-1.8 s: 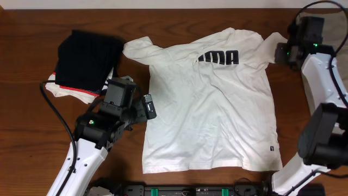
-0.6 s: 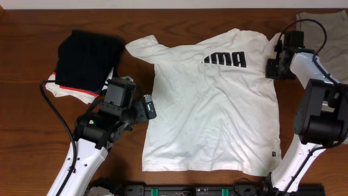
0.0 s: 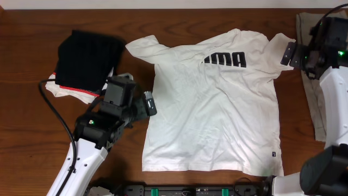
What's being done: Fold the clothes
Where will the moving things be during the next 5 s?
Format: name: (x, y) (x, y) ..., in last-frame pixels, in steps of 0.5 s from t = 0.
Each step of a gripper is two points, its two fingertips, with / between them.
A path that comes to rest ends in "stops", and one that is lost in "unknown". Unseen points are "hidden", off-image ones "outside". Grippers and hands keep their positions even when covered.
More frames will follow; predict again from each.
robot's left gripper: (127, 105)/(153, 99) (130, 99)/(157, 99) (134, 64)/(160, 75) (156, 54)/(171, 69) (163, 54)/(175, 69) (158, 52)/(170, 66) (156, 52)/(168, 65) (159, 55)/(168, 65) (162, 59)/(166, 64) (165, 59)/(165, 59) (165, 43)/(166, 43)

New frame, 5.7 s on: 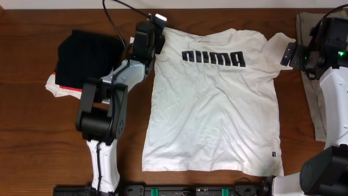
white Puma t-shirt: (215, 102) (215, 102) (215, 102) (215, 102) (215, 102) (215, 102) (215, 102) (215, 102) (219, 102) (224, 102) (229, 103)
robot's left gripper: (153, 29)/(153, 30) (150, 24)/(159, 27) (134, 31)/(157, 32) (118, 53)/(143, 50) (101, 65)/(132, 58) (102, 76)/(133, 70) stops
robot's right gripper: (287, 56)/(316, 65) (287, 56)/(316, 65) (287, 56)/(316, 65) (287, 56)/(316, 65) (286, 51)/(315, 60) (264, 97)/(265, 97) (264, 133)/(264, 133) (266, 145)/(266, 145) (291, 136)/(291, 136) (306, 110)/(306, 110) (293, 109)/(293, 109)

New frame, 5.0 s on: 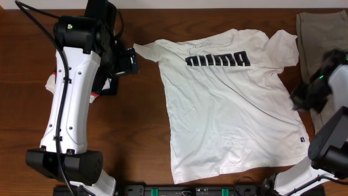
white Puma t-shirt: (229, 103) (234, 102) (238, 100) stops
robot's left gripper: (102, 76)/(133, 69) (103, 76)/(133, 70) (103, 76)/(133, 70) (105, 65)/(134, 58) (140, 38)/(167, 35) (176, 43)/(198, 53) (183, 37)/(196, 45) (184, 42)/(197, 50) (185, 41)/(198, 49) (184, 42)/(192, 47) (186, 44)/(189, 45)
robot's right gripper: (293, 109)/(293, 109) (288, 117)/(288, 117) (291, 107)/(293, 109) (306, 69)/(327, 84) (310, 70)/(334, 87) stops

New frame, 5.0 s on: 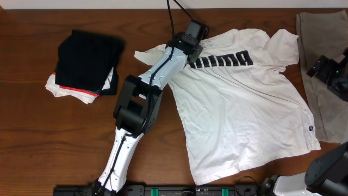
robot's left gripper: (186, 44)/(189, 45) (188, 46)/(188, 46) (180, 37)/(181, 38) (163, 25)/(174, 28) (127, 37)/(149, 36) (139, 59)/(141, 59) (143, 53)/(143, 53) (147, 57)/(148, 57) (133, 81)/(133, 81) (127, 93)/(128, 93) (157, 63)/(157, 63)

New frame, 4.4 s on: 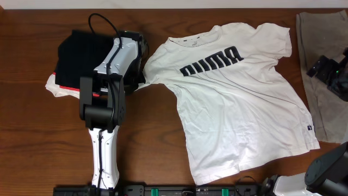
white Puma t-shirt: (233, 97) (233, 97) (233, 97) (231, 98) (226, 101) (223, 102) (223, 102) (223, 102) (223, 102) (222, 99) (221, 95)
robot's left gripper: (127, 94)/(128, 94) (153, 63)/(153, 63) (165, 69)/(165, 69) (153, 77)/(153, 77) (145, 91)/(146, 91) (144, 95)/(144, 95) (141, 73)/(142, 73) (138, 70)/(139, 69) (144, 68)/(145, 68) (149, 64)/(150, 64) (165, 58)/(165, 58)
robot's right gripper: (310, 70)/(334, 87) (310, 70)/(334, 87) (310, 70)/(334, 87) (310, 70)/(334, 87) (310, 70)/(334, 87) (310, 70)/(334, 87) (299, 71)/(318, 87) (283, 106)/(283, 106) (281, 116)/(281, 116) (287, 93)/(287, 93) (272, 77)/(272, 77)

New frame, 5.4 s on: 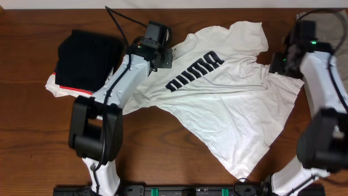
white Puma t-shirt: (221, 92) (221, 92) (215, 91) (211, 90) (207, 89) (203, 87) (203, 84) (203, 84) (203, 84) (207, 83) (219, 81)
robot's left gripper: (161, 57)/(164, 57) (154, 63)/(160, 64) (138, 70)/(142, 70) (126, 76)/(131, 74) (122, 80)/(127, 78) (115, 84)/(120, 82) (115, 84)/(121, 81) (118, 73)/(128, 68) (142, 82)/(142, 82) (145, 88)/(146, 88) (143, 86)/(144, 86)
robot's right gripper: (272, 68)/(286, 72) (288, 73)/(304, 79) (284, 88)/(299, 94) (276, 91)/(288, 95) (275, 89)/(282, 91) (278, 75)/(284, 77) (279, 61)/(287, 62) (281, 61)/(291, 64) (263, 94)/(263, 94) (270, 90)/(270, 90) (287, 82)/(287, 82)

